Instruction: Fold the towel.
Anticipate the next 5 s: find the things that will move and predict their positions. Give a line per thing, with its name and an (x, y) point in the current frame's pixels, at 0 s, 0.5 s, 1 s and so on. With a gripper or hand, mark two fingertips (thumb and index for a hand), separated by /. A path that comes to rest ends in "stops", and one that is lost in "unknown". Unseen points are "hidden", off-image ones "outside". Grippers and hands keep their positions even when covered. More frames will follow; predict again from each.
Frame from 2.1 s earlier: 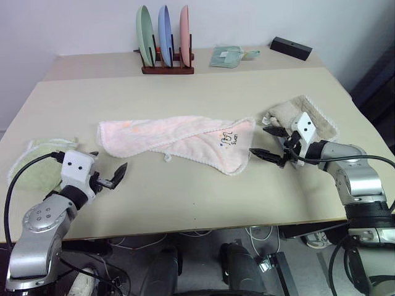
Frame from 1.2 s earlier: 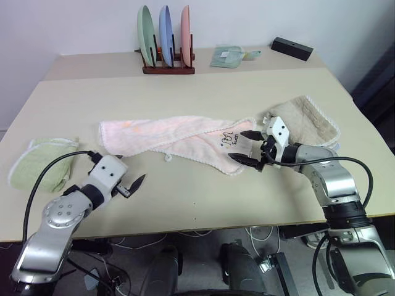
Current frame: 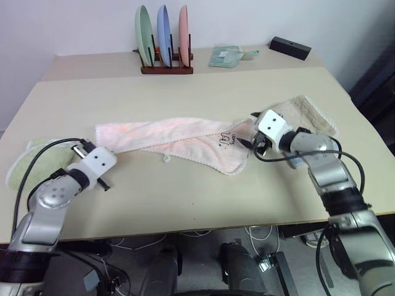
pink towel: (179, 140) (174, 143) (171, 141) (172, 134) (173, 126) (172, 148) (169, 151) (168, 149) (168, 148) (169, 149) (171, 148)
left gripper: (110, 154)/(113, 156) (104, 161)/(107, 163) (99, 161)/(102, 163) (91, 149)/(94, 152) (83, 137)/(86, 141) (88, 147)/(90, 150) (93, 140)/(96, 142) (95, 134)/(98, 136) (98, 129)/(106, 135) (117, 137)/(138, 153) (181, 156)/(194, 179)
right gripper: (250, 114)/(236, 138) (240, 117)/(236, 129) (237, 124)/(239, 128) (247, 126)/(248, 129) (257, 127)/(258, 130) (255, 130)/(255, 134) (244, 118)/(243, 123) (250, 101)/(244, 115) (259, 108)/(247, 123) (255, 146)/(243, 155) (239, 144)/(243, 150)

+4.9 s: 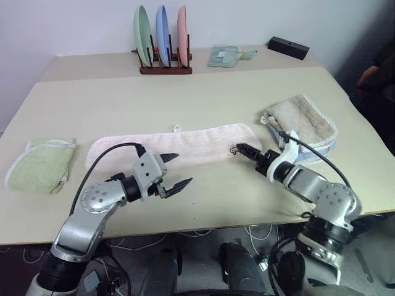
pink towel: (171, 149) (173, 147) (189, 147) (188, 149) (184, 151) (184, 151) (184, 151) (184, 151) (188, 150) (185, 149) (183, 147)
left gripper: (179, 155)/(193, 178) (188, 158)/(202, 182) (185, 156)/(199, 179) (182, 154)/(198, 176) (175, 153)/(192, 172) (164, 151)/(184, 167) (158, 158)/(180, 171) (115, 185)/(140, 176) (130, 158)/(135, 150) (151, 154)/(155, 150) (173, 150)/(176, 150)
right gripper: (236, 145)/(241, 152) (249, 139)/(252, 146) (243, 130)/(246, 135) (213, 143)/(213, 148) (205, 142)/(200, 149) (213, 131)/(208, 138) (204, 140)/(201, 144) (202, 125)/(196, 155) (197, 128)/(192, 158) (201, 130)/(195, 160) (205, 133)/(199, 162)
human hand: (362, 83)/(357, 86) (354, 86)/(349, 89) (349, 82)/(344, 85) (348, 82)/(344, 85) (349, 83)/(345, 86) (350, 83)/(345, 87) (349, 83)/(345, 87) (351, 84)/(346, 88) (359, 87)/(354, 91) (355, 85)/(350, 88) (351, 82)/(347, 86)

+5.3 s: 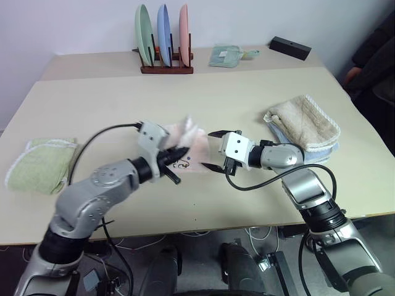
pink towel: (181, 146) (181, 150) (181, 151) (181, 152) (181, 152) (183, 151) (191, 151) (188, 140) (103, 141) (28, 154) (27, 157)
left gripper: (186, 147)/(189, 149) (187, 151)/(190, 153) (179, 149)/(183, 151) (172, 147)/(175, 150) (146, 143)/(150, 144) (149, 151)/(161, 144) (169, 159)/(179, 150) (169, 146)/(172, 140) (93, 148)/(93, 144) (20, 169)/(19, 163) outside
right gripper: (207, 134)/(201, 163) (206, 138)/(200, 159) (200, 142)/(196, 154) (193, 147)/(191, 150) (210, 133)/(200, 146) (209, 130)/(196, 154) (203, 133)/(191, 160) (203, 132)/(191, 160) stops

